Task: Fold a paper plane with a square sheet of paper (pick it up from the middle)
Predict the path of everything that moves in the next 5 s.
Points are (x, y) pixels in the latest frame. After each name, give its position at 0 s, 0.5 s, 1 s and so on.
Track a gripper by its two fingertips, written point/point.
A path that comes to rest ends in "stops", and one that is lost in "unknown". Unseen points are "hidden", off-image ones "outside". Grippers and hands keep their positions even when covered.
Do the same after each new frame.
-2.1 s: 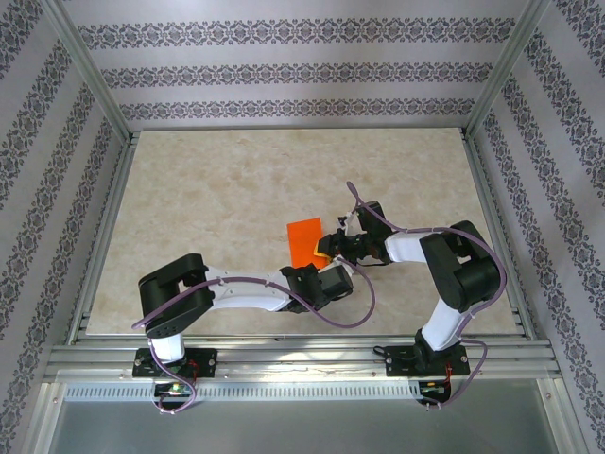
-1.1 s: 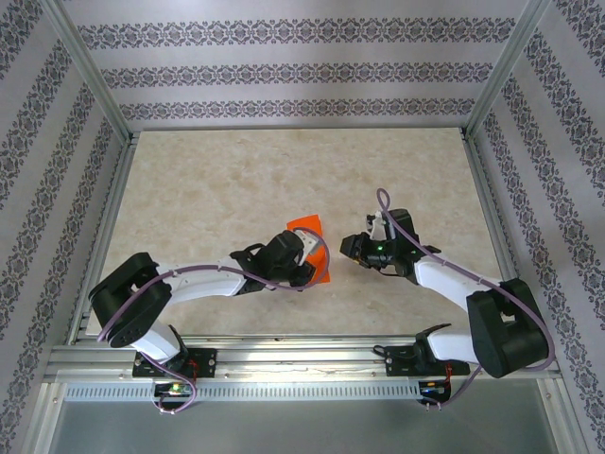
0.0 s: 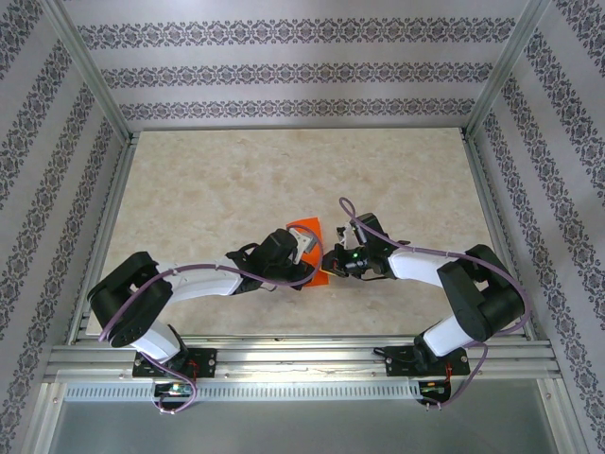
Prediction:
robot's left gripper: (312, 271)/(313, 272) (309, 269)/(313, 271) (313, 266)/(313, 266) (314, 268)/(314, 268) (311, 265)/(311, 265) (304, 267)/(305, 267) (299, 268)/(300, 268) stops

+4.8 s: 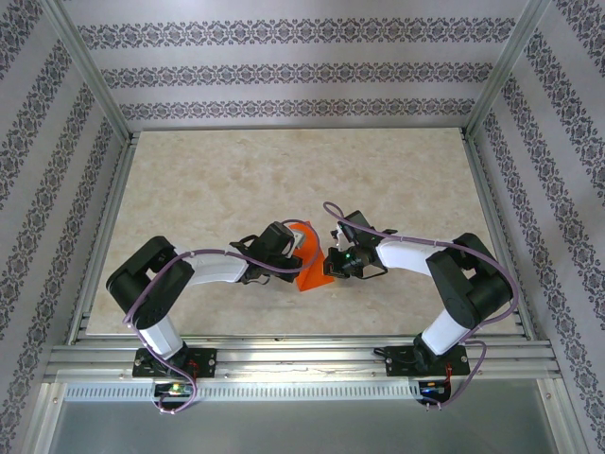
robot's right gripper: (325, 273)/(325, 273) (325, 273)/(325, 273) (326, 273)/(326, 273) (317, 260)/(317, 260) (311, 262)/(311, 262) (306, 260)/(306, 260) (308, 264)/(308, 264) (312, 254)/(312, 254) (317, 252)/(318, 252) (319, 252)/(319, 252) (313, 252)/(313, 252)

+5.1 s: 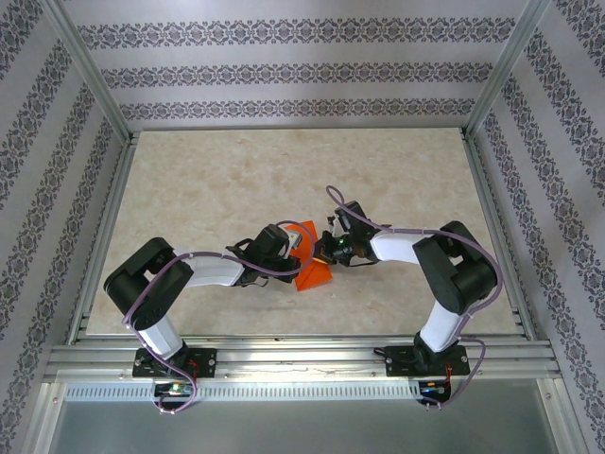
robot's left gripper: (297, 268)/(298, 268) (291, 266)/(299, 268) (304, 265)/(304, 265) (312, 273)/(312, 273) (311, 277)/(311, 277) (307, 282)/(307, 282) (301, 287)/(302, 287) (295, 288)/(296, 287) (307, 271)/(307, 271) (301, 279)/(301, 279) (301, 279)/(301, 279)

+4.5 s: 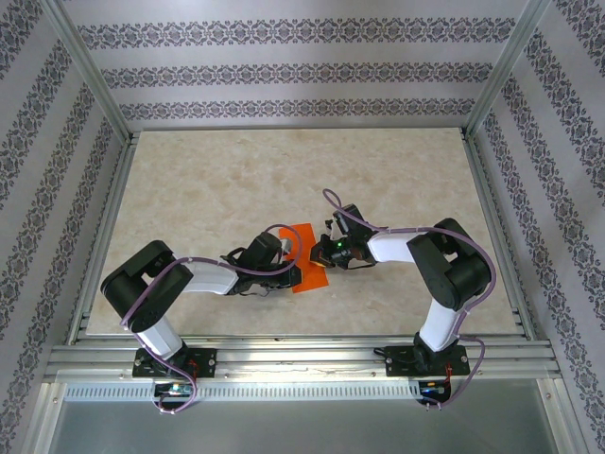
robot's left gripper: (301, 279)/(301, 279) (301, 279)/(301, 279) (301, 279)/(301, 279) (301, 279)/(301, 279) (301, 280)/(302, 280) (304, 276)/(304, 276) (309, 274)/(310, 274) (294, 287)/(295, 286) (301, 276)/(301, 275) (296, 287)/(297, 287) (285, 277)/(286, 277)
robot's right gripper: (311, 259)/(311, 259) (310, 258)/(310, 258) (306, 261)/(306, 262) (320, 250)/(320, 250) (311, 257)/(311, 257) stops

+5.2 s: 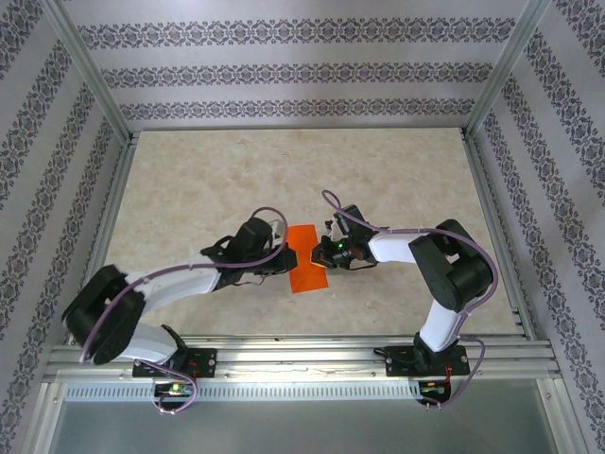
robot's left gripper: (296, 261)/(297, 261) (303, 273)/(303, 273) (304, 274)/(304, 274) (304, 274)/(304, 274) (309, 256)/(309, 256) (301, 268)/(301, 268) stops
robot's right gripper: (312, 260)/(312, 260) (312, 260)/(313, 260) (310, 262)/(310, 262) (327, 250)/(327, 250) (318, 254)/(322, 256) (318, 272)/(325, 276) (315, 276)/(322, 280) (307, 260)/(317, 265) (309, 255)/(316, 260) (309, 251)/(314, 255) (312, 257)/(312, 257)

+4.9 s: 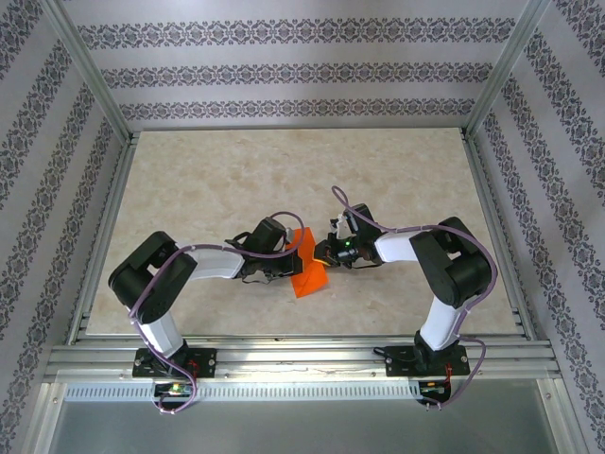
orange folded paper: (303, 262) (316, 257) (328, 252) (333, 250) (321, 253) (320, 253) (320, 251) (320, 250) (320, 249) (319, 249) (312, 249)
robot's left gripper: (301, 269)/(302, 269) (285, 244)/(294, 243) (257, 246)/(269, 243) (247, 246)/(259, 243) (255, 253)/(267, 250) (289, 257)/(297, 254) (296, 260)/(304, 256) (297, 261)/(305, 257) (301, 256)/(307, 253) (305, 253)/(307, 251) (303, 250)/(303, 250)
robot's right gripper: (312, 257)/(313, 258) (320, 240)/(320, 240) (362, 219)/(362, 219) (330, 243)/(330, 242) (304, 247)/(316, 247) (330, 252)/(331, 252) (330, 258)/(330, 258) (329, 256)/(329, 257) stops

